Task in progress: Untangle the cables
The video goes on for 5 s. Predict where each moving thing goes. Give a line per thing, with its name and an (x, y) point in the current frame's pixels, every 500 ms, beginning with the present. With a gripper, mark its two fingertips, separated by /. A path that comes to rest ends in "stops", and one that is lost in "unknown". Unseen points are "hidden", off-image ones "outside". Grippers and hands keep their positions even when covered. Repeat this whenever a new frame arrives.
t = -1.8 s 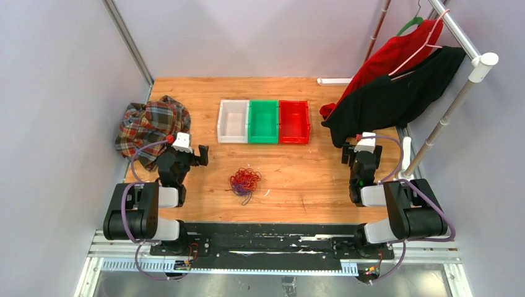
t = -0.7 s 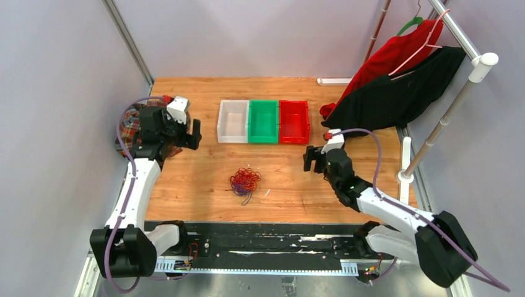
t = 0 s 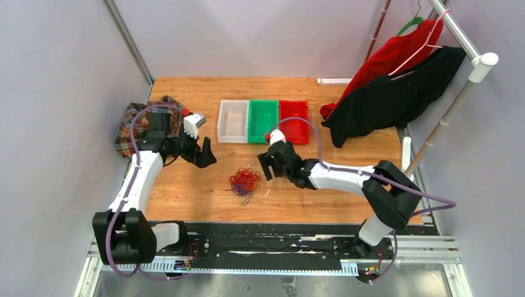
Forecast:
robot's left gripper: (201, 150)/(216, 160) (201, 154)/(215, 166) (208, 159)/(220, 171) (228, 162)/(236, 174) (239, 164)/(243, 171) (244, 173)/(244, 173) (238, 169)/(238, 169) (237, 168)/(237, 168) (236, 164)/(236, 164) (235, 162)/(235, 162) (233, 161)/(233, 161)
robot's right gripper: (265, 169)/(283, 160) (254, 173)/(272, 163) (246, 187)/(252, 181) (249, 187)/(249, 186) (252, 188)/(252, 187) (253, 188)/(254, 187) (250, 179)/(259, 169) (240, 171)/(251, 161) (234, 165)/(245, 157) (232, 163)/(242, 155) (234, 154)/(243, 149)

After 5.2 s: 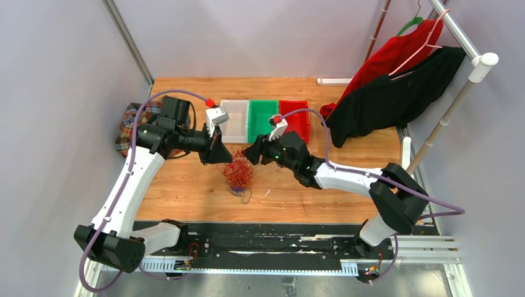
red cable: (238, 170) (242, 169) (235, 170) (234, 149) (223, 139) (215, 138) (214, 134) (205, 118) (177, 94) (157, 77) (114, 84)
red cable: (239, 174) (242, 175) (238, 176) (241, 177) (241, 177) (238, 177) (239, 177) (241, 178) (241, 176) (239, 176) (221, 183)
robot's left gripper: (233, 159)/(233, 159) (229, 151)/(229, 151) (227, 145)/(227, 145) (224, 127)/(224, 127) (205, 95)/(205, 95) (201, 91)/(201, 91) (204, 90)/(204, 90) (189, 64)/(189, 64) (128, 14)/(128, 14) outside outside
robot's right gripper: (242, 152)/(252, 148) (255, 157)/(266, 153) (232, 147)/(245, 139) (235, 156)/(248, 150) (261, 173)/(273, 168) (248, 159)/(264, 149) (214, 165)/(225, 152) (230, 166)/(237, 160) (253, 178)/(262, 172) (254, 173)/(268, 164) (254, 177)/(269, 167)

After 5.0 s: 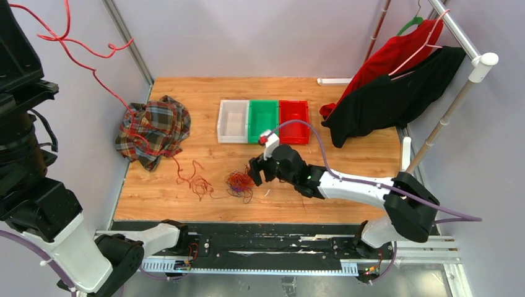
red cable: (109, 85) (126, 79) (130, 77) (122, 69) (94, 28) (150, 29) (220, 66) (219, 83) (227, 81) (230, 80) (234, 80)
red cable: (219, 184) (221, 176) (220, 179) (228, 177) (253, 180) (253, 179) (253, 176) (256, 175) (259, 173) stops
robot's left gripper: outside outside outside outside outside outside (203, 29)/(203, 29) (216, 44)/(216, 44) (224, 43)/(224, 43) (220, 26)/(220, 26) (227, 31)/(227, 31)
robot's right gripper: (247, 173)/(262, 162) (205, 185)/(215, 166) (202, 178)/(212, 163) (215, 170)/(215, 169) (269, 180)/(269, 180) (260, 175)/(272, 167) (260, 161)/(275, 152) (267, 167)/(281, 159) (272, 167)/(286, 161) stops

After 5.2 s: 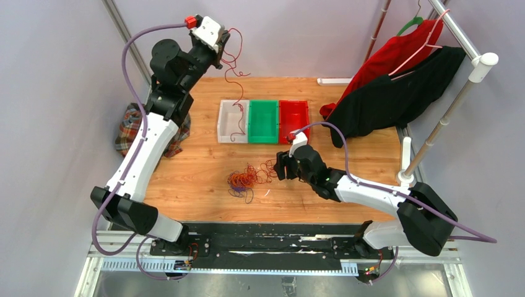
red cable: (235, 80) (233, 91) (235, 113) (235, 124) stops
red cable: (261, 172) (261, 172) (262, 172) (265, 171) (267, 170) (263, 170) (260, 170) (262, 169) (260, 171) (262, 165) (261, 138)
robot's left gripper: (229, 33)/(229, 33) (230, 56)/(230, 56) (229, 85)/(229, 85) (238, 106)/(238, 106) (231, 111)/(237, 119) (223, 90)/(238, 107) (226, 121)/(237, 136) (238, 131)/(248, 146) (230, 118)/(244, 135) (222, 124)/(233, 141) (219, 123)/(233, 141)
robot's right gripper: (275, 166)/(288, 161) (275, 166)/(288, 161) (276, 166)/(289, 162) (281, 166)/(295, 162) (284, 168)/(298, 164) (275, 169)/(290, 164) (274, 169)/(277, 168) (274, 157)/(285, 153) (264, 167)/(275, 162) (272, 159)/(272, 159) (266, 123)/(267, 122)

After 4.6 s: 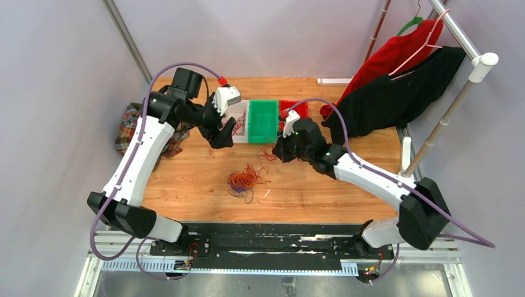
red cable: (262, 162) (260, 128) (245, 135) (235, 139) (235, 139) (229, 128) (223, 119) (219, 88) (202, 38) (204, 37) (215, 62)
robot's left gripper: (223, 127)/(233, 144) (213, 118)/(228, 136) (218, 114)/(229, 135) (225, 124)/(226, 125) (224, 125)/(224, 125) (219, 111)/(219, 111) (216, 104)/(216, 104) (210, 69)/(210, 69) (183, 21)/(183, 21) outside (204, 42)/(204, 42)
robot's right gripper: (273, 151)/(273, 151) (263, 109)/(264, 109) (245, 115)/(246, 115) (232, 131)/(233, 131) (234, 136)/(237, 132) (241, 146)/(249, 135) (232, 153)/(242, 142) (233, 163)/(243, 154) (250, 180)/(257, 173) (259, 186)/(266, 180) (260, 181)/(271, 173)

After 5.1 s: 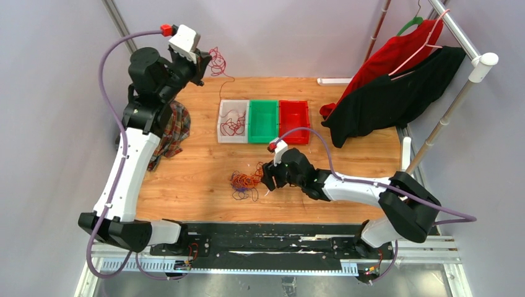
red cable: (220, 75) (223, 78) (227, 84) (233, 105) (234, 121) (233, 125) stops
robot's left gripper: (210, 55)/(210, 55) (216, 64)/(216, 64) (222, 58)/(222, 58) (236, 80)/(236, 80) (234, 104)/(234, 104) (234, 116)/(237, 119) (228, 95)/(244, 111) (221, 128)/(236, 145) (234, 141)/(245, 157) (241, 137)/(245, 155) (244, 149)/(245, 158)
robot's right gripper: (261, 179)/(272, 171) (264, 180)/(275, 172) (264, 178)/(275, 170) (268, 176)/(279, 168) (270, 176)/(282, 168) (275, 171)/(288, 164) (273, 169)/(288, 161) (258, 169)/(269, 163) (258, 156)/(259, 156) (252, 158)/(252, 158) (249, 160)/(249, 159)

